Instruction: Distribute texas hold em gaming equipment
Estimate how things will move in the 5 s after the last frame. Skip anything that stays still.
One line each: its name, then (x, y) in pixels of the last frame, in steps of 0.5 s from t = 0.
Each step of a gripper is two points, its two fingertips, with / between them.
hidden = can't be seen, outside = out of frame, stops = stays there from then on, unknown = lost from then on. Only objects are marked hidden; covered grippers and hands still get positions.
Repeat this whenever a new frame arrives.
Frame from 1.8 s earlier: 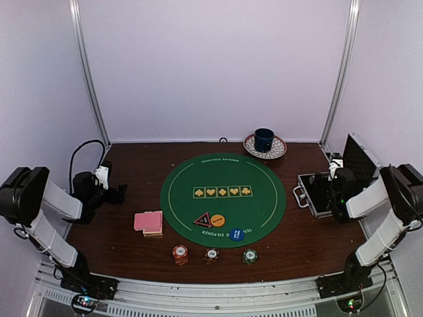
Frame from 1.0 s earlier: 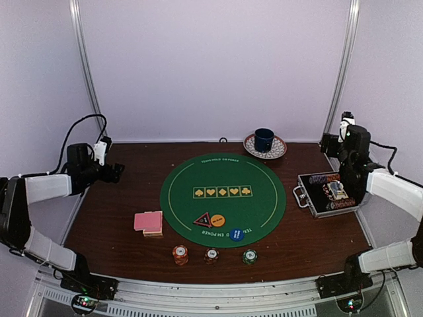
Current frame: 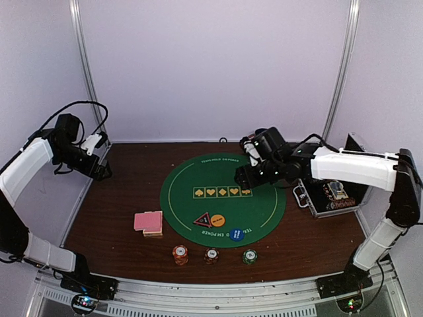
red and black triangular all-in marker: (204, 221) (204, 221) (204, 221) (202, 220) (191, 214) (179, 201) (176, 195) stops
robot's right gripper: (235, 180)/(253, 174) (203, 220)/(219, 208) (202, 231)/(214, 219) (202, 229)/(209, 221) (193, 220)/(199, 215) (182, 204)/(187, 200) (176, 201)/(186, 193) (198, 208)/(216, 195) (213, 228)/(231, 215) (213, 224)/(226, 216) (219, 211)/(230, 206)

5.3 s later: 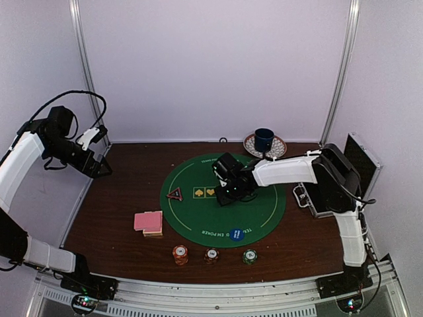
orange big blind button: hidden (222, 184) (220, 183) hidden hidden hidden (217, 168) (217, 168) (217, 168) (217, 168) hidden
blue small blind button: (237, 234) (237, 234) (237, 234) (237, 234) (237, 234) (237, 234) (237, 234) (237, 234) (238, 235) (241, 236) (245, 236)
robot's right gripper: (219, 200)/(230, 196) (220, 179)/(228, 178) (219, 172)/(230, 171) (212, 190)/(228, 186) (215, 182)/(224, 181) (222, 171)/(230, 171) (221, 186)/(233, 183) (224, 223)/(236, 216) (227, 235)/(237, 228) (234, 235)/(243, 228) (211, 221)/(230, 205)

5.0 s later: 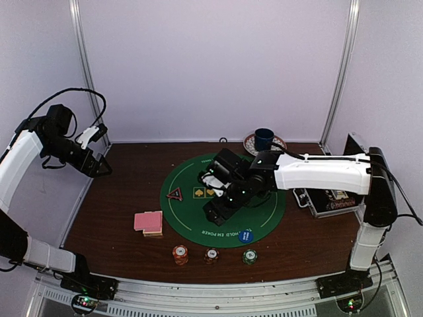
small stack of red poker chips: (180, 252) (180, 252) hidden hidden hidden hidden hidden hidden hidden (231, 170) (231, 170)
robot's right gripper: (207, 220)/(226, 204) (171, 247)/(185, 223) (171, 257)/(183, 233) (174, 261)/(183, 243) (174, 259)/(181, 245) (175, 257)/(179, 247) (177, 246)/(183, 236) (208, 177)/(217, 172) (229, 168)/(237, 166) (226, 170)/(236, 168) (221, 165)/(238, 160)

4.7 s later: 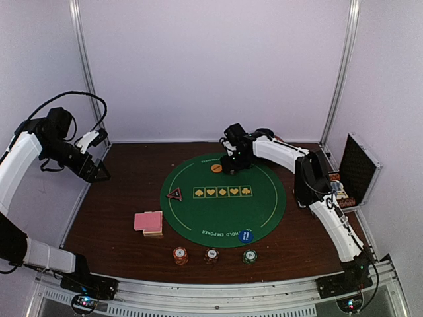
robot's right gripper: (225, 171)/(238, 167) (210, 162)/(228, 154) (175, 246)/(188, 225) (178, 262)/(187, 243) (175, 261)/(184, 245) (177, 260)/(182, 251) (171, 254)/(176, 244) (169, 209)/(177, 201) (175, 210)/(183, 204) (171, 212)/(182, 204) (172, 214)/(186, 202)

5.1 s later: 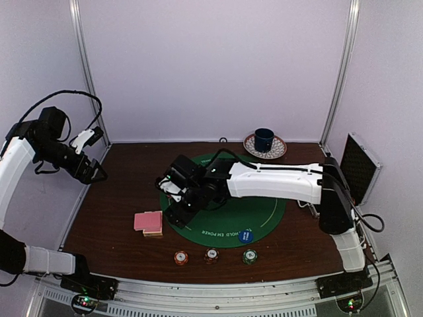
small stack of red poker chips: (181, 257) hidden hidden hidden hidden hidden hidden hidden (226, 230) stops
robot's right gripper: (170, 223)/(185, 207) (169, 262)/(180, 241) (176, 266)/(184, 248) (177, 263)/(183, 252) (177, 260)/(182, 249) (198, 228)/(205, 219) (219, 235)/(227, 228) (219, 235)/(230, 225) (221, 225)/(236, 212) (243, 255)/(259, 239) (240, 260)/(255, 245)

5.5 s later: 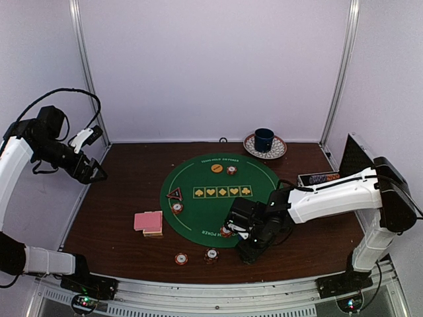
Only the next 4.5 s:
small stack of green poker chips: (250, 256) hidden hidden hidden hidden (244, 171) (244, 171) (244, 171) hidden (244, 171)
robot's right gripper: (242, 259)/(253, 248) (245, 259)/(253, 251) (240, 247)/(249, 238) (228, 179)/(237, 175) (240, 166)/(249, 164) (240, 172)/(248, 170) (238, 170)/(251, 168) (238, 163)/(252, 161) (227, 213)/(245, 201) (239, 260)/(256, 243)

